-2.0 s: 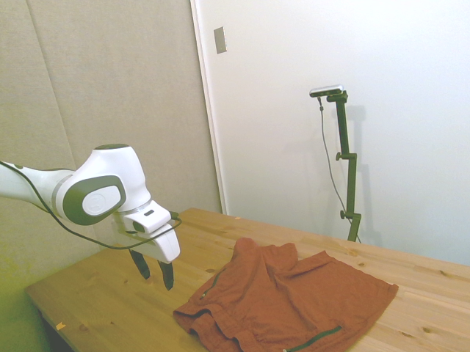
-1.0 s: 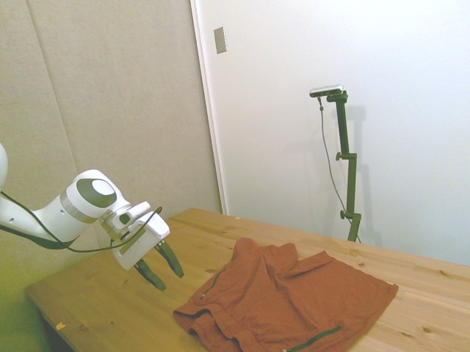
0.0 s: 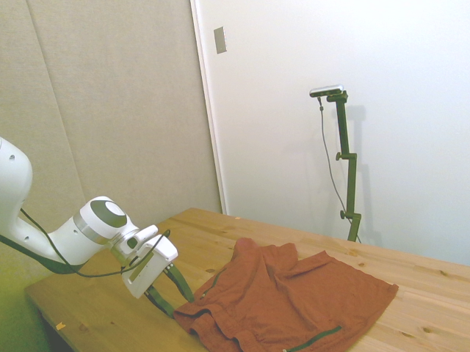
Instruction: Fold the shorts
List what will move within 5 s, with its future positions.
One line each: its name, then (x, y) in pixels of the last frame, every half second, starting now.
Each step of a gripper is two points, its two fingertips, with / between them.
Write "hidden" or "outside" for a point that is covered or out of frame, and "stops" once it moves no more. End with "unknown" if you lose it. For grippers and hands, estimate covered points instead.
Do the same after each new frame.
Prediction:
rust-orange shorts: (284, 302) (284, 302) (284, 302) (278, 302) (272, 303) (266, 303) (267, 303) (268, 303) (269, 304) (272, 304) (274, 305)
gripper: (191, 299)/(176, 313) (197, 299)/(181, 312) (193, 303)/(181, 312) (188, 311)/(183, 315) (175, 315)/(175, 315) (161, 309)/(161, 309) (172, 278)/(172, 278) (180, 277)/(180, 277) (195, 288)/(195, 288) (209, 300)/(209, 300) (231, 344)/(231, 344)

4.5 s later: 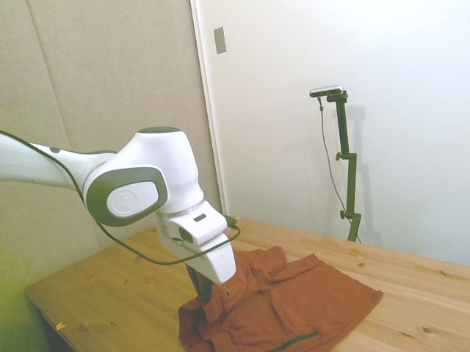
gripper: (209, 300)/(209, 300) (231, 344)/(231, 344) outside outside (263, 336)/(240, 318) (239, 291)/(215, 280) (216, 271)/(191, 267) (227, 257)/(207, 269) (206, 256)/(189, 273) (208, 257)/(193, 275) (224, 252)/(209, 269)

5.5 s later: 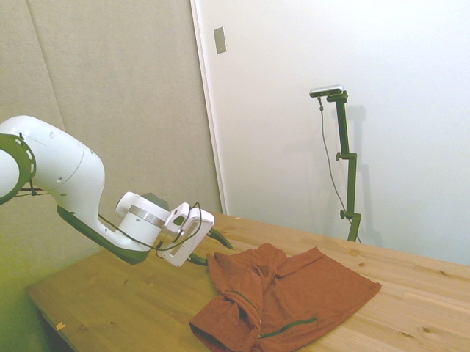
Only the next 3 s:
rust-orange shorts: (279, 299) (280, 299) (280, 299) (282, 298) (284, 297) (291, 297) (295, 301)
gripper: (230, 248)/(216, 265) (230, 252)/(218, 265) (227, 259)/(221, 265) (240, 249)/(240, 249) (284, 234)/(284, 234) (320, 232)/(320, 232) (345, 253)/(345, 253)

